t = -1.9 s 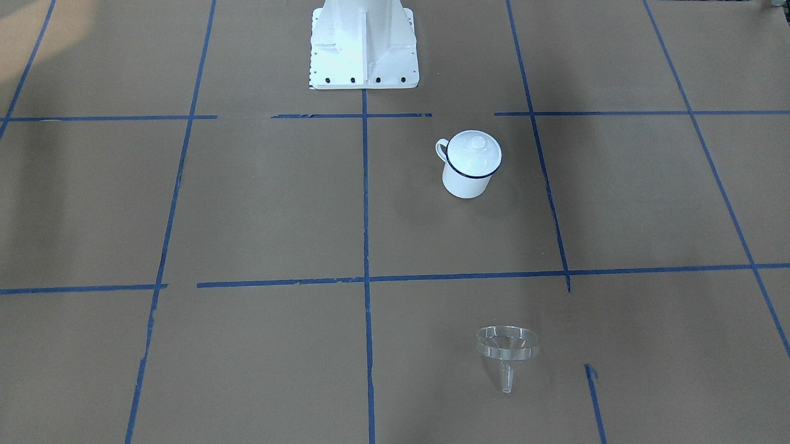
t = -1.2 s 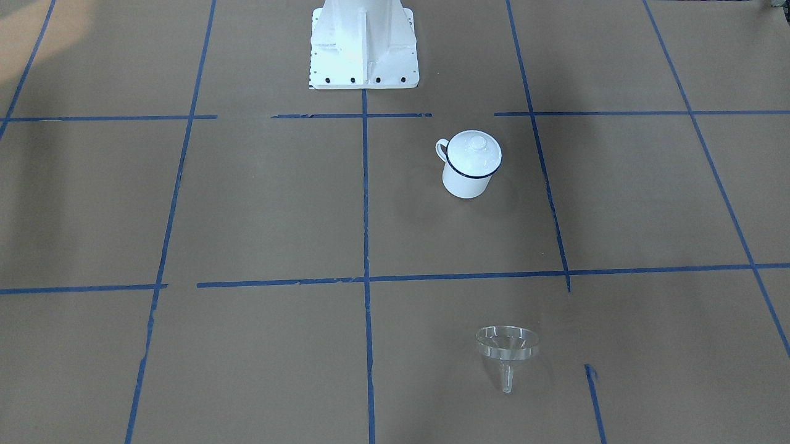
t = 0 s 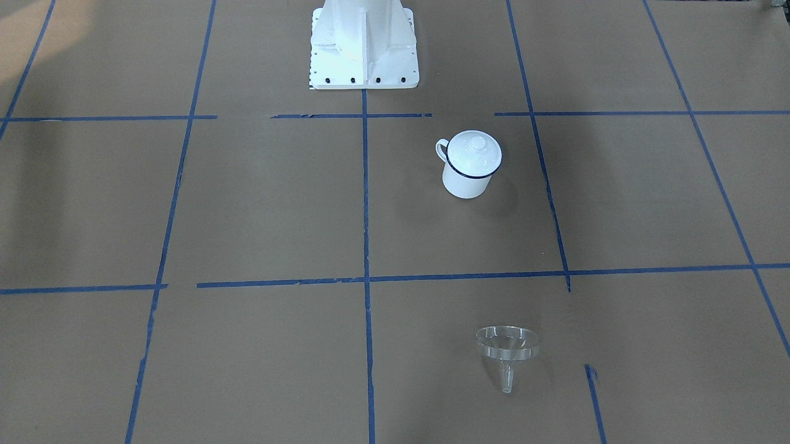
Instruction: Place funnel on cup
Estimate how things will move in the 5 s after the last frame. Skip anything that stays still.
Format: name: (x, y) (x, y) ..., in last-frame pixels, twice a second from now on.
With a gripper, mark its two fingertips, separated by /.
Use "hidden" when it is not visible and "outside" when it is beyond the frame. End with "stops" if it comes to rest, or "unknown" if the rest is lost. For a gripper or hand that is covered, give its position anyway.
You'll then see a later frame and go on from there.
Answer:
white round lid: (474, 152) (474, 152) (474, 152) (474, 152) (474, 152) (474, 152) (474, 151) (476, 150) (480, 145) (496, 145) (522, 155)
robot's left gripper: outside (679, 175)/(635, 167) (562, 173)/(519, 176) (510, 157)/(467, 164) (495, 147)/(455, 154) (493, 145)/(454, 152) (494, 145)/(458, 151) (486, 141)/(467, 144) (486, 136)/(471, 138) (510, 119)/(495, 121) (536, 118)/(536, 118)

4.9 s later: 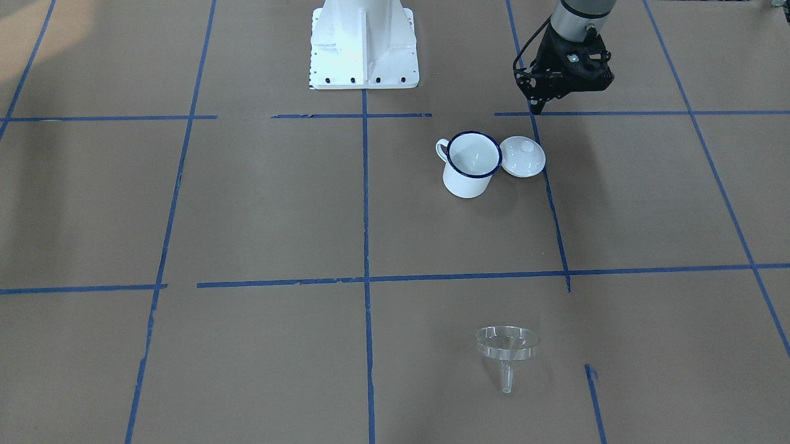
clear funnel: (507, 352) (507, 352) (507, 352) (507, 352) (507, 352) (507, 352) (508, 352) (508, 352) (509, 353) (535, 369) (540, 264)
robot's left gripper: (534, 114)/(534, 114) (540, 145)/(539, 145) (548, 151)/(532, 151) (576, 160)/(535, 165) (557, 177)/(516, 185) (530, 233)/(509, 257) (523, 322)/(529, 359) (514, 339)/(520, 376) (515, 357)/(516, 369) (541, 377)/(542, 378) (540, 270)/(540, 271)

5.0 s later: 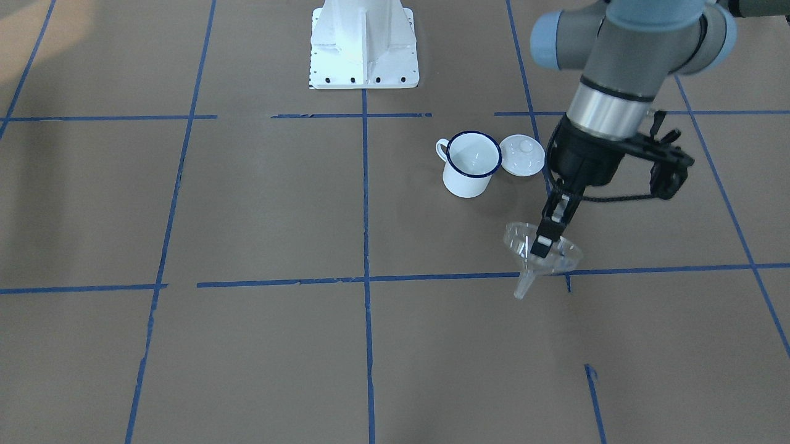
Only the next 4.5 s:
clear funnel: (541, 254) (518, 169) (501, 135) (488, 140) (475, 145) stops
robot's left gripper: (538, 255)/(537, 256) (495, 151)/(494, 152) (482, 146)/(481, 147) (458, 160)/(457, 161) (450, 154)/(448, 155) (465, 149)/(446, 162) (538, 155)/(492, 171) (732, 163)/(676, 164) outside outside

